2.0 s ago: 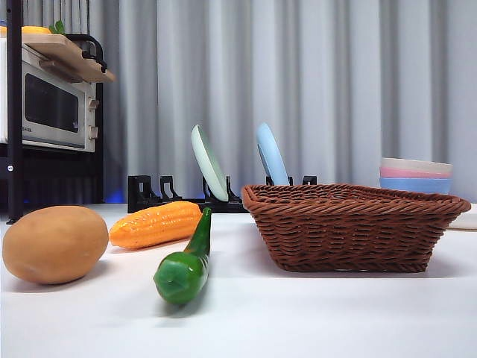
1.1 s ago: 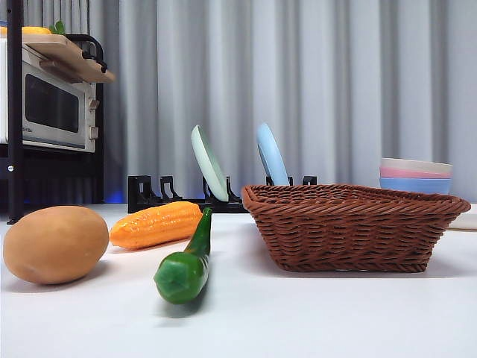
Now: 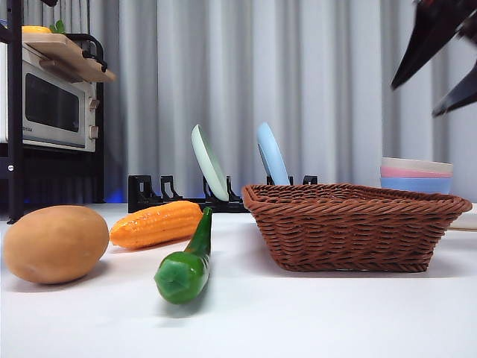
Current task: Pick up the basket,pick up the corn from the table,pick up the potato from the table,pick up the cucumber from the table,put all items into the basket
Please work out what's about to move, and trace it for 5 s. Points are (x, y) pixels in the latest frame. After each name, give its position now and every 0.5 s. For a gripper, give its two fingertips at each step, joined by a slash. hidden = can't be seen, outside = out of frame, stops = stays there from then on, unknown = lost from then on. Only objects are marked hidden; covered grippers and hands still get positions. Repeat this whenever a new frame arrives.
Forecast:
brown wicker basket: (353, 227) (353, 227) (361, 203) (373, 146) (376, 94) (378, 73) (360, 98) (304, 103) (276, 93) (290, 93) (320, 98)
orange corn cob: (157, 225) (157, 225) (157, 225) (156, 225) (156, 225) (155, 218) hidden (269, 53) (273, 69) hidden hidden
left gripper: (10, 40)/(56, 4) (10, 42)/(55, 5) (28, 67)/(81, 34) (76, 131)/(138, 110) (120, 194)/(173, 192) (138, 215)/(180, 227) outside (242, 57)/(298, 66) (237, 70)/(316, 68) (241, 54)/(318, 22) outside
right gripper: (392, 88)/(433, 115) (369, 178)/(407, 194) (387, 182)/(399, 179) (399, 115)/(411, 111) (412, 60)/(425, 56) (417, 37)/(430, 33) (390, 65)/(403, 60) (339, 70)/(352, 67) (321, 61)/(334, 58) (330, 61)/(344, 59) (355, 69)/(369, 66)

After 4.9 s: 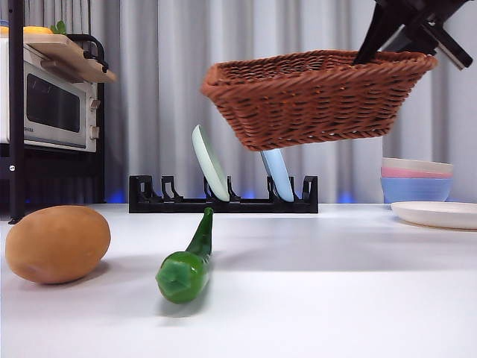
brown wicker basket: (317, 98) (332, 100) (332, 100) (329, 100) (307, 98) (278, 98) (282, 105) (311, 109) (356, 113) stops
orange corn cob: hidden (343, 95) (343, 95) hidden hidden hidden hidden hidden (367, 108) stops
tan potato: (56, 245) (56, 245) (56, 245) hidden hidden (230, 45) (228, 87) (252, 94) (301, 103) stops
green pepper-shaped cucumber: (186, 263) (186, 263) (186, 263) (186, 263) (186, 263) (186, 263) (186, 263) (186, 263) (186, 263) (186, 263) (143, 267)
left gripper: outside (19, 164)/(105, 151) (21, 243)/(111, 257) outside outside (208, 54)/(271, 42) (211, 93)/(280, 86) outside (127, 201)/(215, 184) (140, 257)/(227, 258) (127, 274)/(169, 292)
right gripper: (353, 68)/(366, 66) (365, 72)/(379, 69) (365, 72)/(378, 69) (362, 73)/(376, 70) (342, 67)/(356, 65) (315, 61)/(329, 59) (316, 68)/(330, 65) (345, 77)/(358, 74) (388, 84)/(401, 81) stops

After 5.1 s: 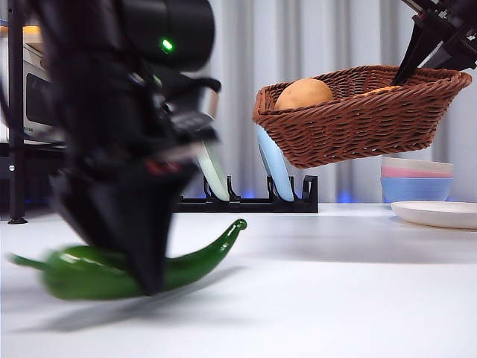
brown wicker basket: (359, 114) (340, 115) (262, 106) (260, 106) (246, 192) (247, 227) stops
orange corn cob: (370, 108) (353, 106) hidden hidden hidden hidden hidden hidden hidden hidden hidden
tan potato: (304, 104) (283, 102) (197, 84) (197, 88) (198, 175) (205, 211) stops
green pepper-shaped cucumber: (131, 268) hidden (241, 3) (244, 82) (243, 175) hidden hidden hidden hidden hidden hidden
left gripper: (123, 274)/(153, 295) outside (224, 9)/(261, 2) (238, 66)/(294, 34) outside outside outside outside outside outside outside
right gripper: (391, 85)/(404, 82) (372, 83)/(386, 80) (300, 67)/(315, 65) (301, 67)/(314, 65) (297, 160)/(310, 157) (305, 185)/(326, 187) (332, 95)/(377, 114) (388, 25)/(394, 28) outside outside outside

